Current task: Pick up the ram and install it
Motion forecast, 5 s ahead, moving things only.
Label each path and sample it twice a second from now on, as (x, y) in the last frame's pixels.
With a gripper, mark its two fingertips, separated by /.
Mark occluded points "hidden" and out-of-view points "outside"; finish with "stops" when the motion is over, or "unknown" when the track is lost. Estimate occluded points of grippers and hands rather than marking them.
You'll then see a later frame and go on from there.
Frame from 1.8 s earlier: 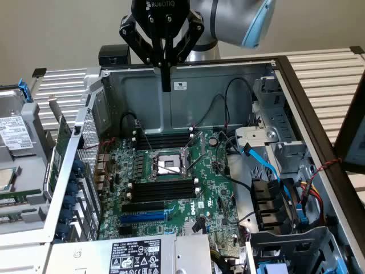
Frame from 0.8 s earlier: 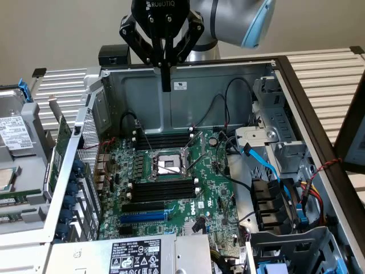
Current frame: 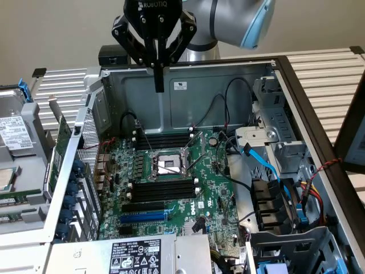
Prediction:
black Robotiq gripper: (157, 92)/(162, 92) (148, 94)/(153, 93) (139, 95)/(144, 94) (130, 96)/(135, 95) (119, 97)/(125, 96) (106, 98)/(111, 98) (92, 99)/(97, 99) (78, 102)/(83, 102) (64, 104)/(69, 104) (50, 107)/(55, 106) (36, 109)/(41, 109)

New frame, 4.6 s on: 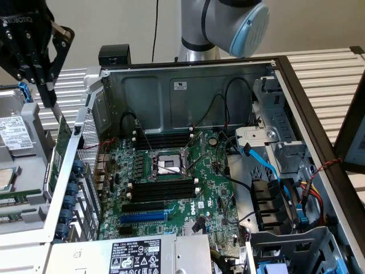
black Robotiq gripper: (47, 107)/(52, 107) (33, 110)/(39, 109) (20, 112)/(26, 112) (7, 115)/(12, 114) outside outside outside outside outside outside outside

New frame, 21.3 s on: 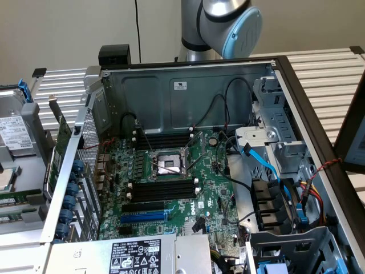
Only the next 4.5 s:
black Robotiq gripper: (0, 186)/(1, 172) (0, 190)/(2, 175) (0, 194)/(4, 179) (0, 199)/(5, 184) (0, 204)/(6, 189) (2, 210)/(7, 195) (4, 215)/(10, 199) (7, 218)/(12, 203) (9, 219)/(13, 208) (12, 219)/(15, 214)

